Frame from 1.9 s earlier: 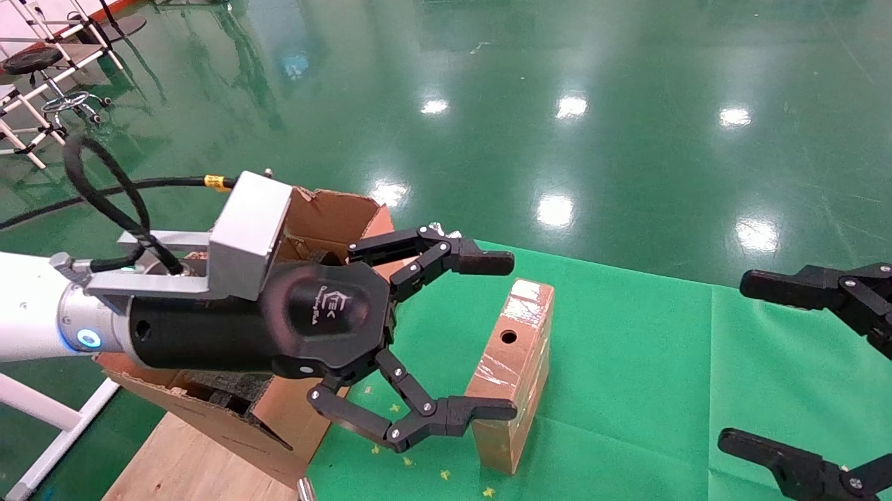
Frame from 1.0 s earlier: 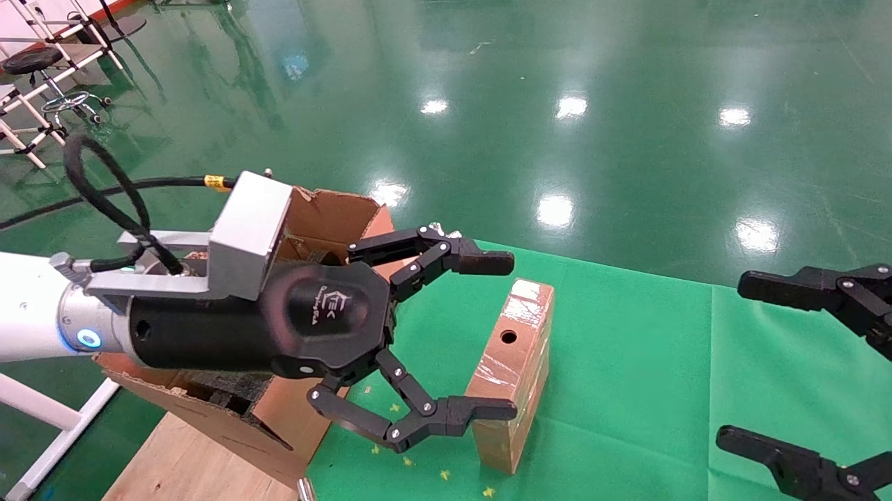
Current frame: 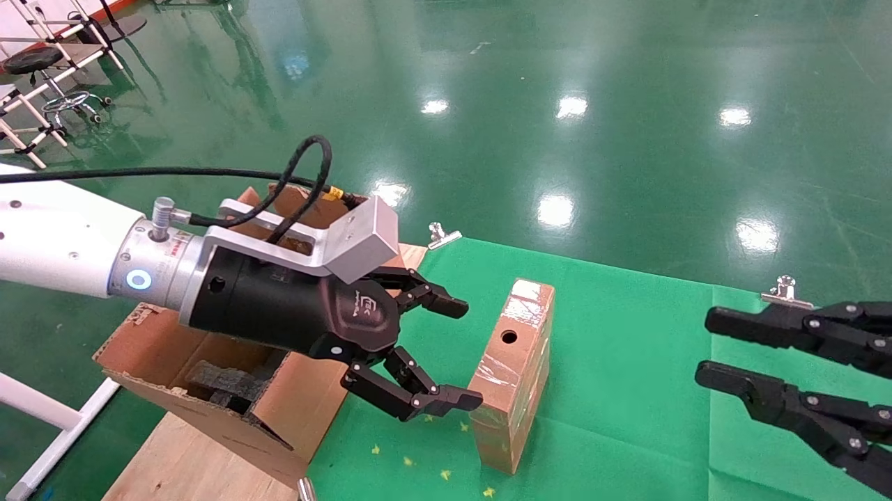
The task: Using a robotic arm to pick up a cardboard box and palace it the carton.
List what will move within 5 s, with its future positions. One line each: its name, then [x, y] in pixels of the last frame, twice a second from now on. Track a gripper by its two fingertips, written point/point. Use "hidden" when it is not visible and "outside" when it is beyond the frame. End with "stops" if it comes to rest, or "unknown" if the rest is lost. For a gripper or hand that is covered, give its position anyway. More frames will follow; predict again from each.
small taped cardboard box: [510, 376] [510, 376] [510, 376] [510, 376] [510, 376] [511, 377] [509, 380] [477, 234] [329, 118] [218, 179] [206, 255]
robot's left gripper: [477, 391]/[470, 315] [497, 374]/[479, 313] [524, 379]/[494, 326] [540, 385]/[507, 336] [539, 389]/[505, 340] [539, 386]/[509, 343] [532, 370]/[514, 345] [497, 227]/[486, 219] [327, 88]/[316, 84] [216, 156]/[205, 152] [199, 227]/[190, 224]
robot's right gripper: [842, 427]/[849, 359] [836, 398]/[839, 380] [836, 393]/[837, 385] [836, 393]/[837, 385] [837, 394]/[838, 383] [839, 415]/[845, 366] [857, 456]/[867, 342] [878, 485]/[888, 330] stops

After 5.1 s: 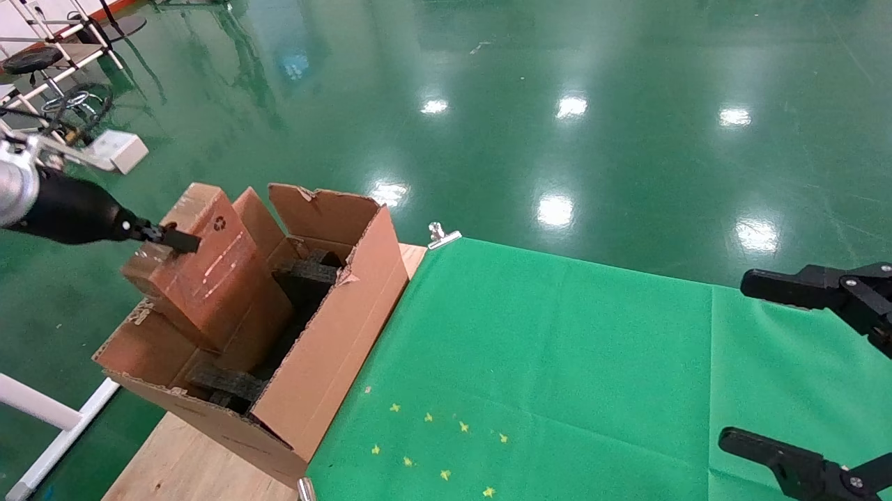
small taped cardboard box: [208, 270] [212, 288] [216, 305] [222, 316] [222, 315] [234, 324] [244, 331] [244, 331] [266, 351] stops
robot's left gripper: [200, 238]/[190, 235] [202, 266]/[194, 263] [205, 286]/[197, 282] [218, 302]/[211, 299] [223, 301]/[216, 298] [236, 313]/[229, 310] [246, 323]/[239, 320] [246, 322]/[235, 317] [255, 310]/[232, 300] [294, 245]/[258, 237] [343, 186]/[306, 189]

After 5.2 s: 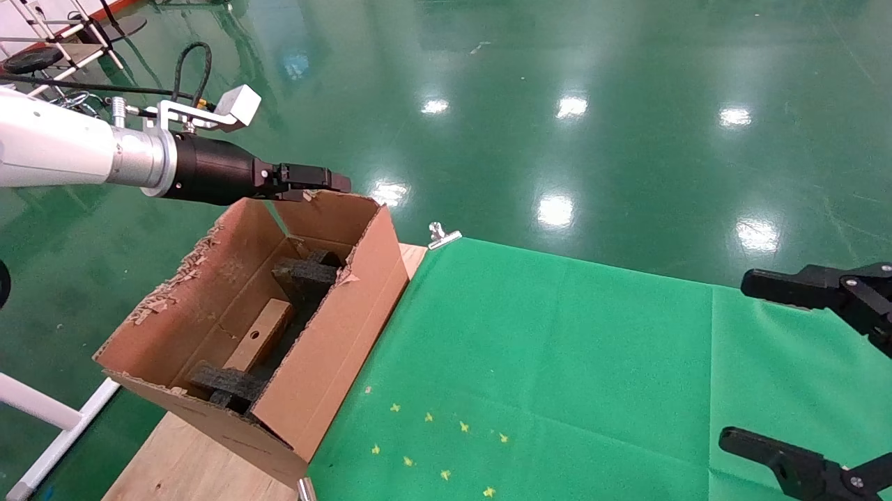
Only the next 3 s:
robot's left gripper: [351, 184]/[315, 186] [396, 192]/[363, 185] [445, 212]/[417, 188] [483, 257]/[463, 205] [506, 362]/[502, 257] [508, 415]/[511, 285] [508, 400]/[508, 277]

